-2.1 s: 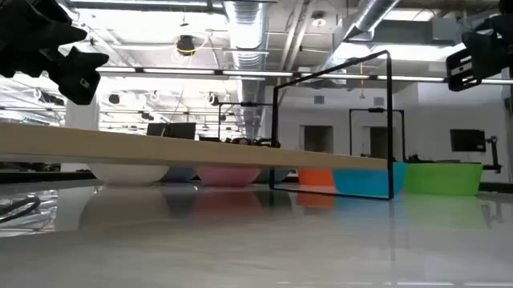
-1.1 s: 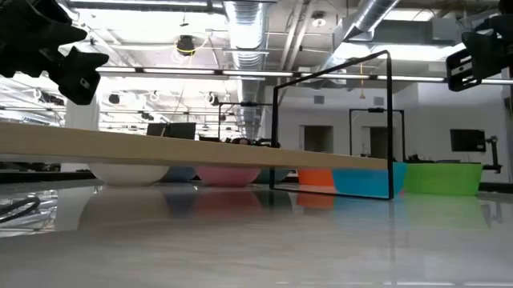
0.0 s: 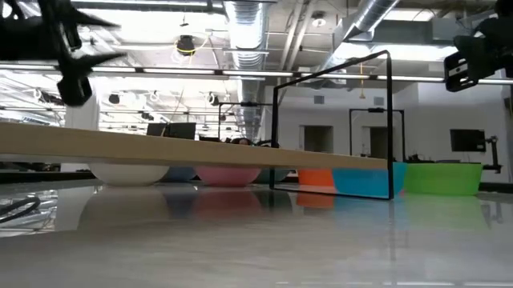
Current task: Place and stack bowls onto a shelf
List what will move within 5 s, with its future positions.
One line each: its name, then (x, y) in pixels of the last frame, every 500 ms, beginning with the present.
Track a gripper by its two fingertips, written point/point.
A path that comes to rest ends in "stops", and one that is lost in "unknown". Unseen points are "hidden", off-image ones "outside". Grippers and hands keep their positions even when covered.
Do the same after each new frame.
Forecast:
translucent green bowl: (442, 178) (442, 178) (442, 178) (442, 178) (442, 178) (442, 178) (442, 178) (442, 178) (440, 164) (425, 92) hidden
left gripper: (120, 26)/(127, 54) outside outside outside (184, 0)/(178, 20) (192, 0)/(182, 22) (191, 3)/(181, 24) (191, 3)/(180, 25) (192, 3)/(181, 23) (200, 0)/(191, 15) outside
right gripper: (473, 30)/(454, 39) (472, 30)/(451, 39) (428, 17)/(419, 38) (423, 6)/(416, 24) (413, 6)/(407, 20) (469, 103)/(445, 66) (470, 129)/(453, 131) (477, 172)/(464, 169) (460, 168)/(457, 164) (429, 86)/(427, 83) outside

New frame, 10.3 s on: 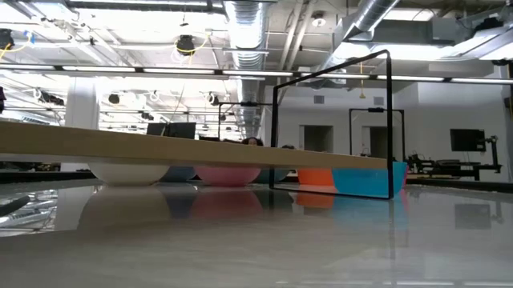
translucent green bowl: hidden hidden hidden hidden hidden hidden hidden (247, 10) (180, 55) (135, 83) (120, 85)
left gripper: outside outside outside outside outside outside outside outside (166, 27)/(164, 29) (109, 58)/(113, 56) (123, 56)/(123, 54)

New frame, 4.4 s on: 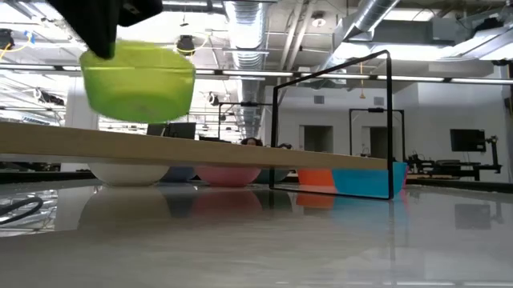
translucent green bowl: (138, 82) (123, 84) (109, 86) (89, 84) (67, 81) (46, 78) (43, 85) stops
left gripper: (107, 58)/(111, 57) (120, 57)/(121, 55) (134, 55)/(132, 52) (110, 51)/(109, 49) (76, 48)/(78, 45) (43, 44)/(46, 42) (56, 39)/(57, 38) outside outside outside outside
right gripper: outside outside outside outside outside outside outside outside outside (386, 118)/(372, 112) (389, 151)/(376, 146)

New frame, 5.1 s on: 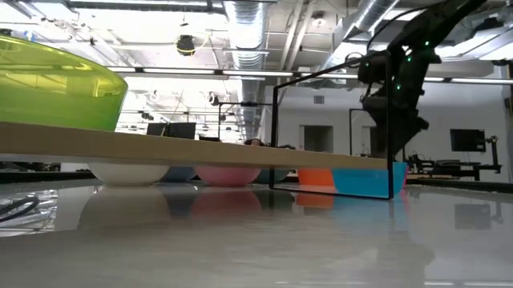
translucent bright pink bowl: (384, 176) (384, 176) (384, 176) (369, 147) (354, 118) (339, 90) hidden hidden hidden hidden hidden
right gripper: (390, 162)/(377, 157) (375, 163)/(362, 156) (379, 172)/(374, 170) (367, 138)/(363, 136) (354, 104)/(351, 102) (341, 70)/(339, 68) outside outside outside outside outside

